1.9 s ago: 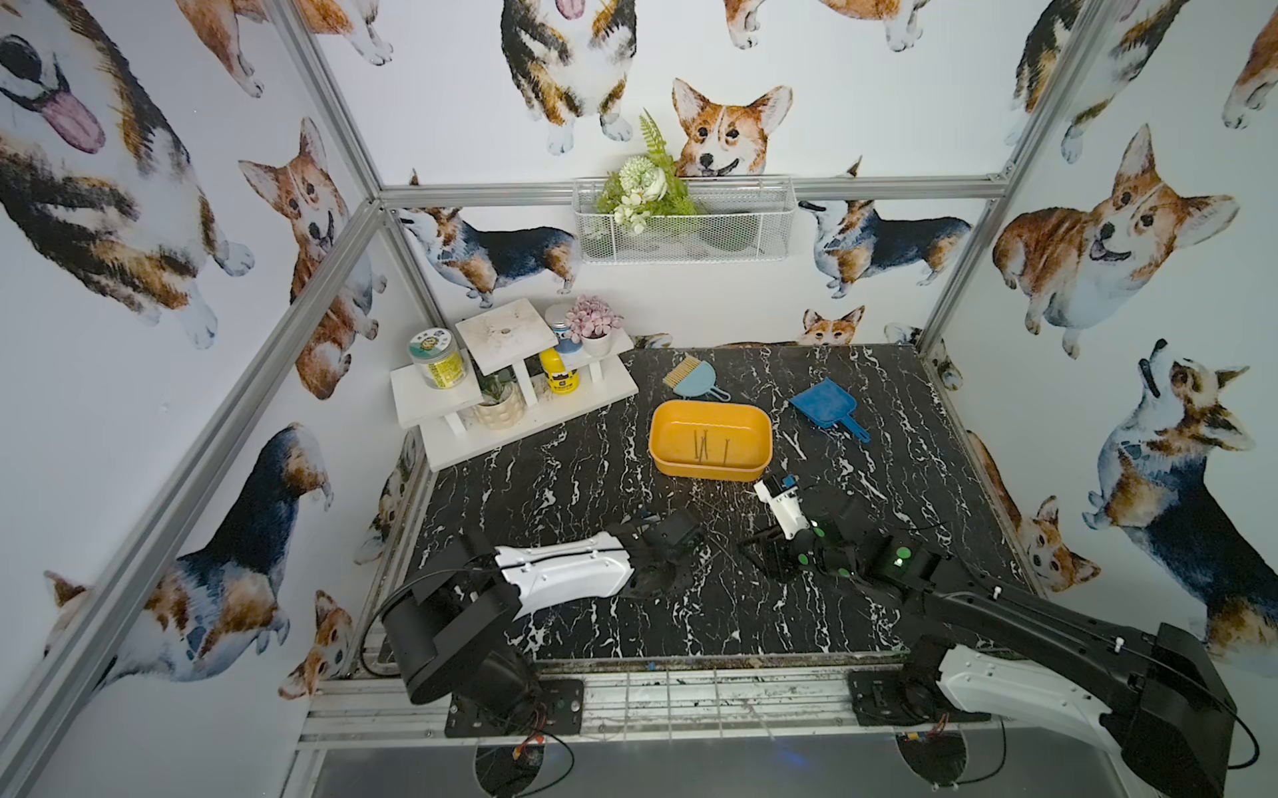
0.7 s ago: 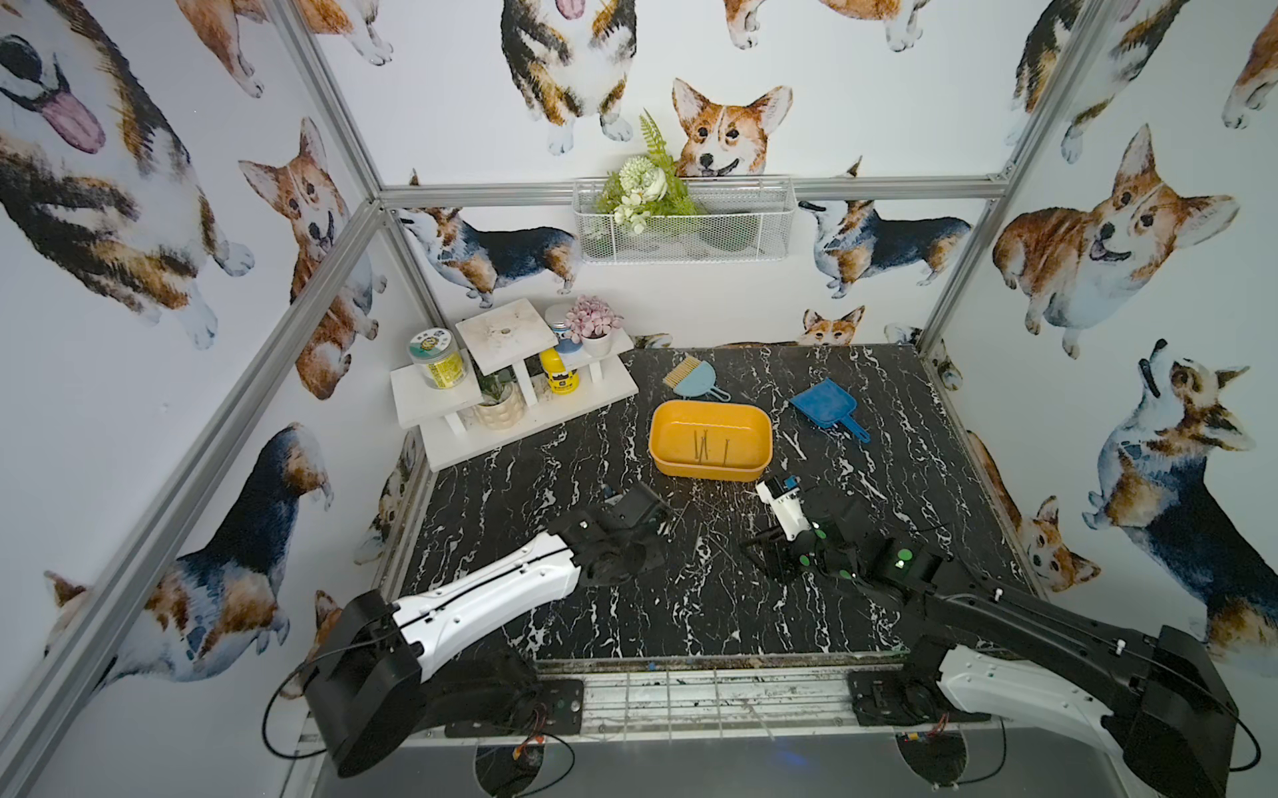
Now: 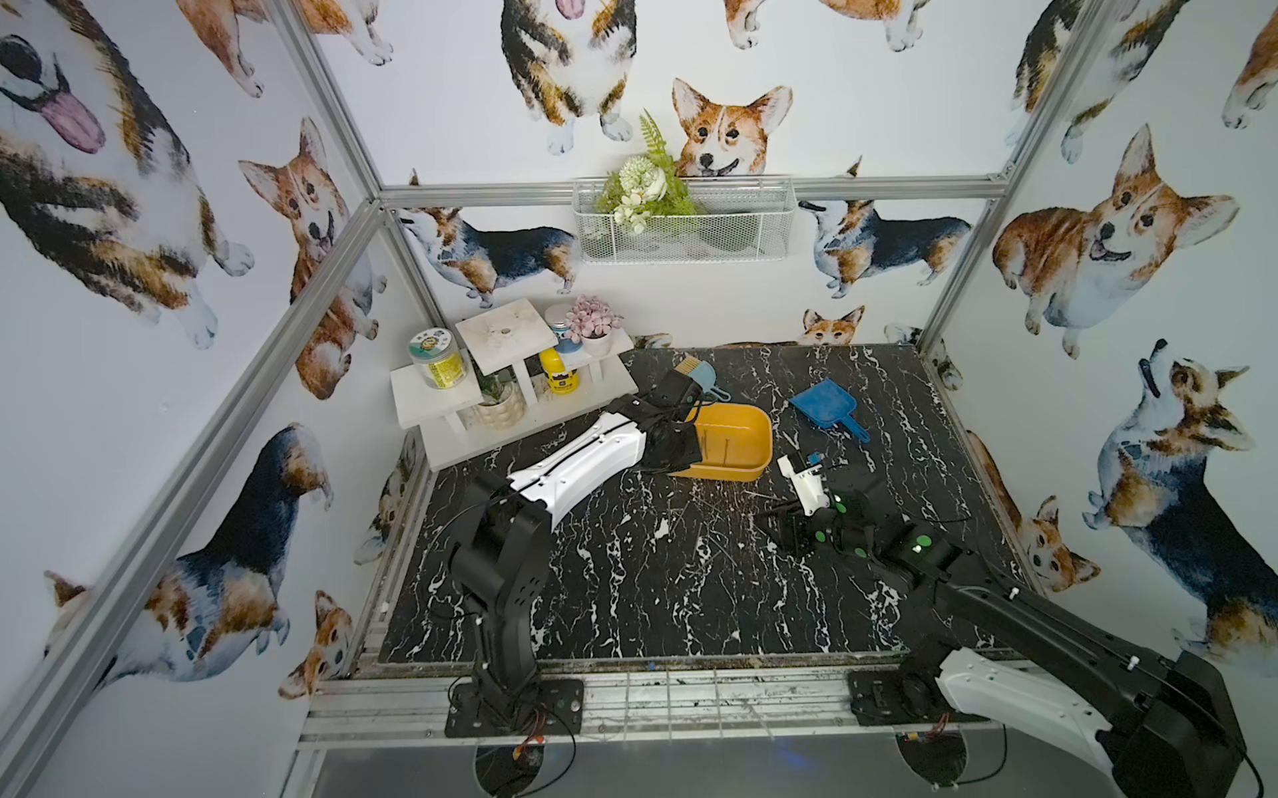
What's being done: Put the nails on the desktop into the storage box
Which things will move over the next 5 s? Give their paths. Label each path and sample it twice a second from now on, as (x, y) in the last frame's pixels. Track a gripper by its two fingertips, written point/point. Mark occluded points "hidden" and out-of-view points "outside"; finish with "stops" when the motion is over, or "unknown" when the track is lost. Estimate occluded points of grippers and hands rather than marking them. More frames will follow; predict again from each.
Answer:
left gripper: (687, 467)/(693, 461) (686, 453)/(699, 445) (678, 448)/(696, 440) (645, 493)/(662, 484) (627, 526)/(645, 516) stops
right gripper: (755, 517)/(769, 541) (756, 513)/(770, 537) (760, 506)/(773, 530) (776, 498)/(784, 520) (784, 495)/(790, 516) (781, 495)/(787, 514) (779, 495)/(784, 512) stops

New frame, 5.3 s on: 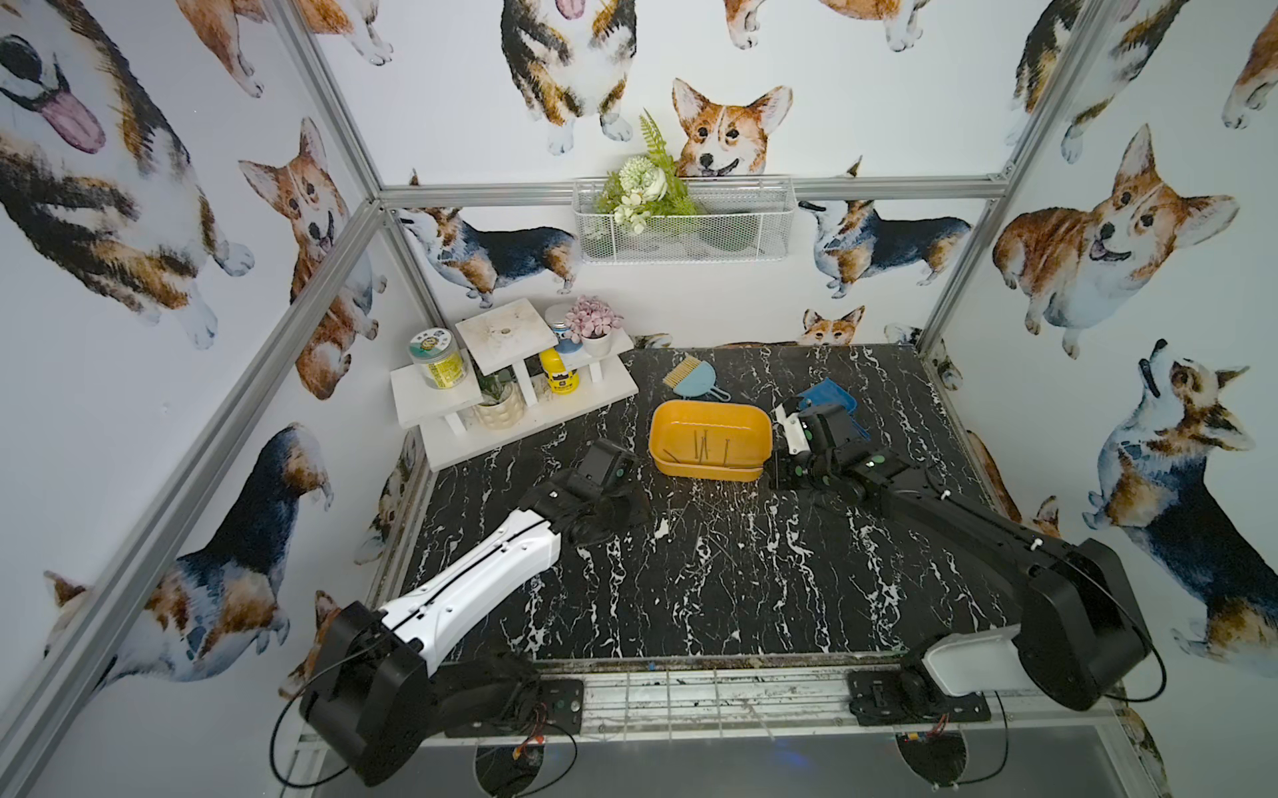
thin metal nail: (771, 481) (741, 447) (733, 464) (731, 467) (731, 467) hidden hidden (731, 467) stops
left gripper: (631, 531)/(649, 521) (631, 531)/(649, 521) (629, 534)/(647, 524) (632, 543)/(650, 533) (632, 554)/(650, 544) (627, 563)/(645, 553) stops
right gripper: (771, 479)/(773, 485) (745, 443)/(747, 449) (740, 431)/(748, 446) (740, 473)/(751, 489) (733, 519)/(745, 534) (716, 540)/(729, 552) (708, 543)/(722, 555) stops

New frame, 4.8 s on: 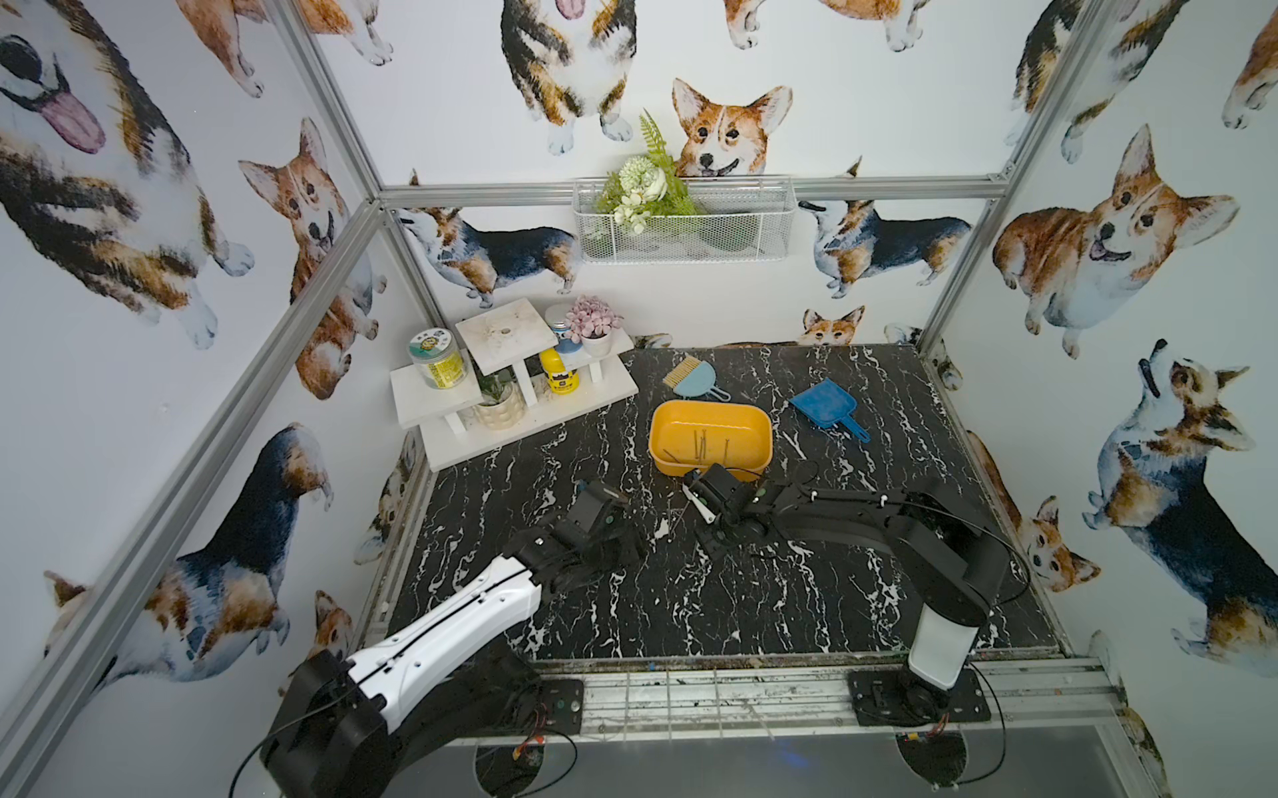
thin metal nail: (713, 551) (713, 551) (713, 551) (713, 551) (713, 551) (713, 551) (713, 551) (713, 554) (713, 552) (708, 530) (708, 468)
right gripper: (707, 549)/(715, 555) (705, 549)/(713, 555) (707, 545)/(716, 553) (707, 547)/(718, 556) (707, 549)/(719, 559) (707, 549)/(717, 559) (708, 552)/(714, 557) (711, 554)/(715, 558) (711, 551)/(715, 555) (706, 528)/(710, 532) (705, 465)/(711, 470)

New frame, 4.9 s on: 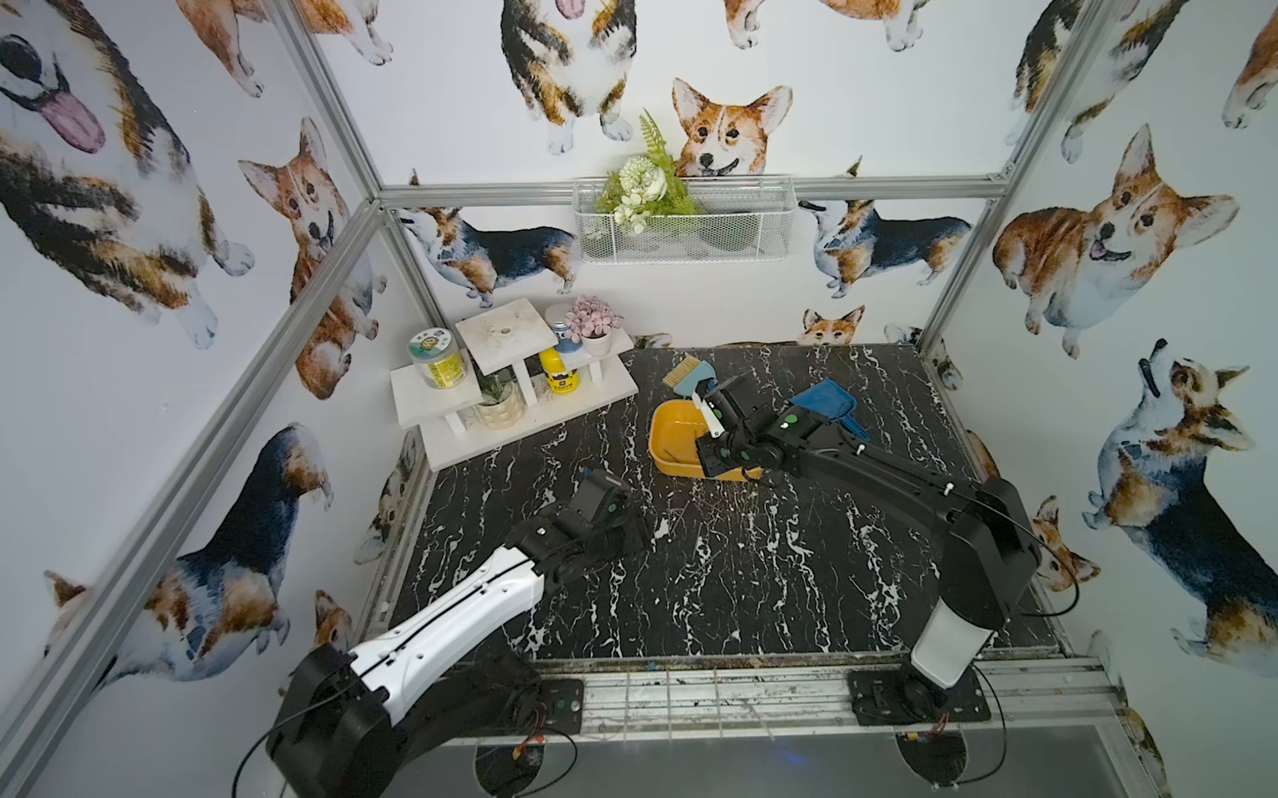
thin metal nail: (709, 475) (707, 439) (707, 448) stops
thin metal nail: (725, 563) (725, 563) (725, 563) (725, 563) (725, 563) (725, 563) (725, 563) (725, 563) (725, 563) (724, 554) (727, 515)
right gripper: (707, 473)/(711, 477) (699, 435)/(713, 441) (715, 507)/(729, 514) (725, 557)/(739, 565) (720, 561)/(734, 569) (719, 561)/(731, 569) (720, 561)/(729, 567) (722, 561)/(727, 565) (723, 561)/(727, 565) (722, 552)/(726, 556) (725, 513)/(729, 517)

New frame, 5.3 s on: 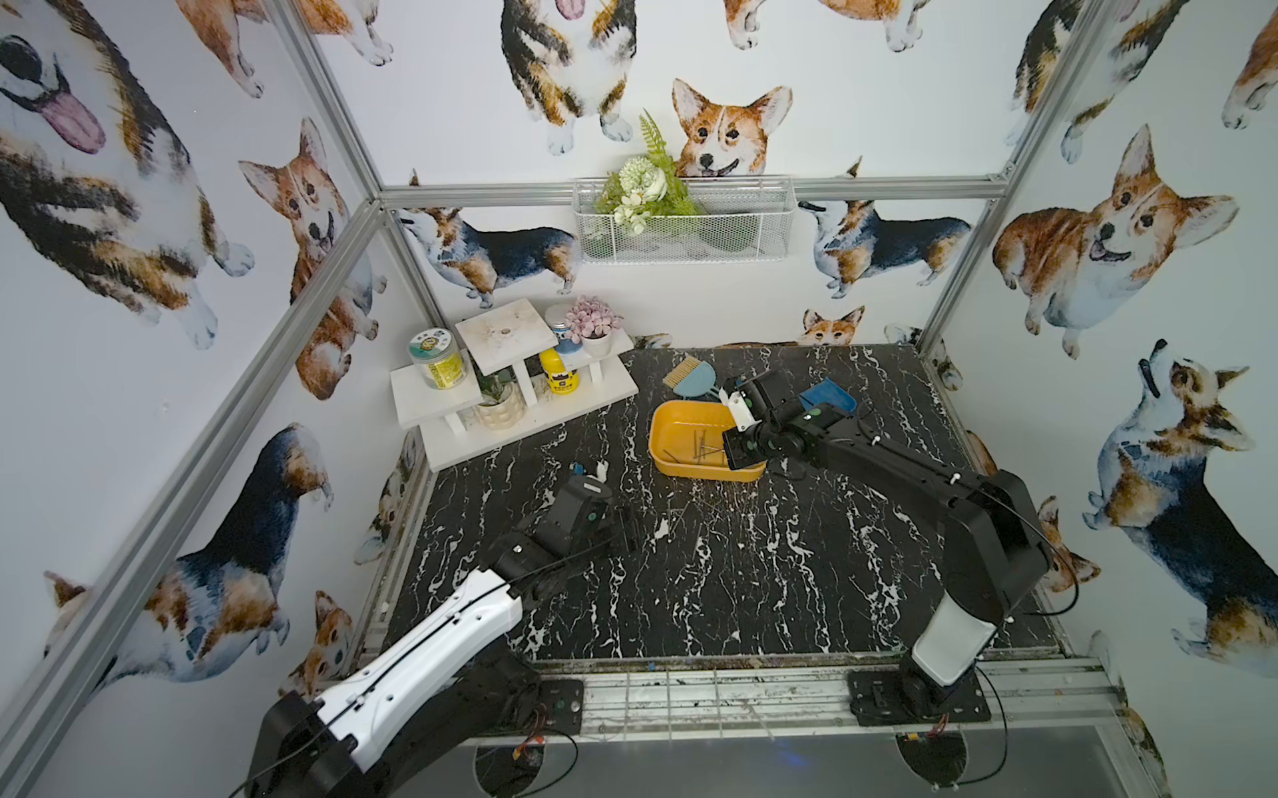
thin metal nail: (733, 467) (705, 445) (697, 445) (697, 445) (697, 445) (697, 445) (697, 445) (697, 445) (697, 445) hidden hidden
right gripper: (731, 465)/(735, 469) (717, 425)/(729, 431) (732, 454)/(744, 462) (731, 509)/(745, 519) (714, 525)/(728, 535) (708, 526)/(722, 536) (702, 528)/(716, 538) (697, 529)/(711, 539) (696, 527)/(710, 537) (692, 519)/(706, 529) (687, 523)/(701, 531)

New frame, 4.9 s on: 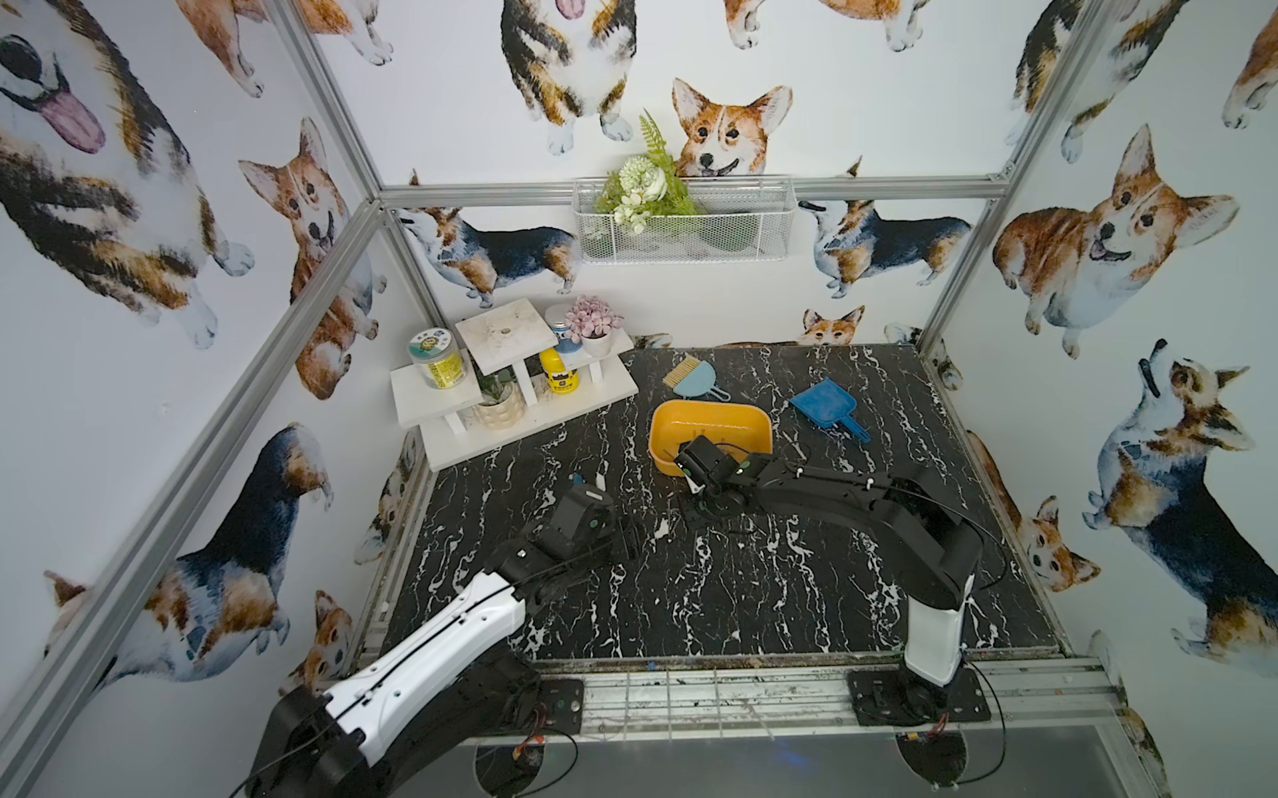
thin metal nail: (695, 537) (695, 537) (695, 537) (695, 537) (695, 537) (695, 537) (695, 537) (695, 543) (695, 523) (713, 462) (713, 447)
right gripper: (687, 523)/(701, 531) (688, 527)/(701, 534) (689, 531)/(701, 537) (689, 532)/(700, 537) (691, 534)/(699, 538) (692, 536)/(698, 540) (693, 537)/(697, 541) (693, 541)/(697, 545) (693, 521)/(697, 525) (712, 450)/(719, 454) (713, 417)/(727, 421)

